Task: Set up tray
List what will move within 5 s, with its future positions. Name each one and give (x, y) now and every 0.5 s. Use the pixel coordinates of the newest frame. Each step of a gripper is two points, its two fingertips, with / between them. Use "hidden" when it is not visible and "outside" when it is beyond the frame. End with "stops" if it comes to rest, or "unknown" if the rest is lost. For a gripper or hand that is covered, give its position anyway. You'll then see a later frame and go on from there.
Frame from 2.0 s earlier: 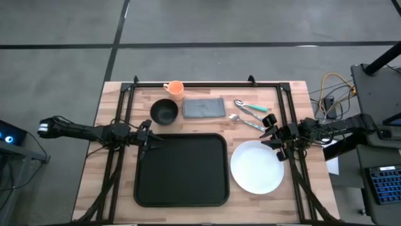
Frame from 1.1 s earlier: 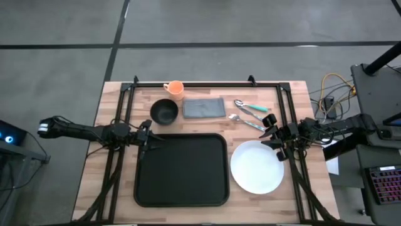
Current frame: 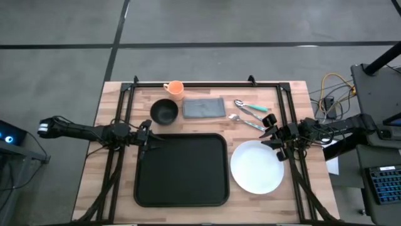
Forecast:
robot's left gripper: (164, 141)/(163, 146) (164, 141)/(163, 146) (164, 141)/(163, 146) (163, 135)/(162, 141) (154, 125)/(153, 131) (157, 114)/(157, 121) (172, 98)/(175, 104) (169, 88)/(173, 92) (166, 85)/(169, 89) (162, 81)/(166, 84) (169, 83)/(173, 86)

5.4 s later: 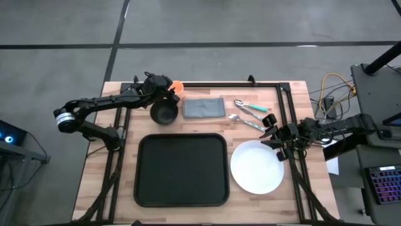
orange mug: (175, 90) (175, 90) (175, 90) hidden hidden hidden hidden hidden hidden (165, 114) (159, 133)
robot's left gripper: (170, 83)/(174, 86) (170, 83)/(174, 86) (169, 83)/(173, 87) (168, 79)/(176, 87) (175, 82)/(182, 91) (175, 82)/(182, 90) (175, 86)/(179, 91) (176, 87)/(176, 88) (176, 90)/(176, 90) (170, 118)/(170, 118) (162, 142)/(162, 142)

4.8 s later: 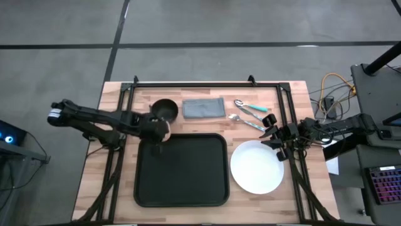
orange mug: (160, 131) (157, 136) (154, 140) (151, 142) stops
robot's left gripper: (164, 136)/(164, 136) (157, 146)/(157, 146) (158, 148)/(158, 148) (157, 148)/(157, 148) (157, 148)/(157, 148) (157, 148)/(157, 148) (156, 146)/(157, 150) (156, 144)/(157, 151) (161, 132)/(163, 139) (162, 114)/(165, 120) (167, 116)/(170, 123)

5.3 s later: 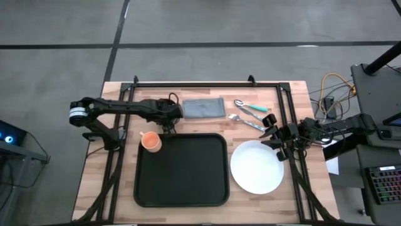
robot's left gripper: (169, 116)/(171, 123) (170, 117)/(172, 123) (172, 118)/(173, 123) (171, 121)/(171, 121) (173, 123)/(173, 123) (173, 123)/(173, 123) (173, 122)/(173, 124) (173, 119)/(174, 123) (170, 114)/(171, 118) (173, 116)/(174, 121) (163, 122)/(163, 127)

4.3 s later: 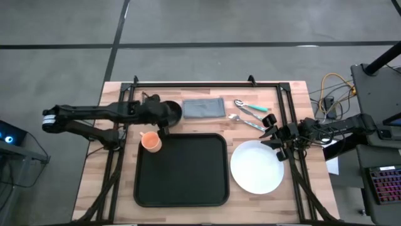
robot's left gripper: (171, 112)/(172, 117) (166, 119)/(166, 124) (163, 124)/(163, 129) (163, 128)/(162, 133) (160, 129)/(159, 135) stops
robot's right gripper: (261, 141)/(259, 138) (262, 141)/(260, 138) (261, 142)/(259, 139) (253, 138)/(252, 135) (260, 130)/(260, 127) (256, 131)/(256, 128) (254, 133)/(255, 127) (253, 140)/(254, 132) (255, 144)/(255, 138) (253, 144)/(254, 138) (252, 143)/(252, 139)

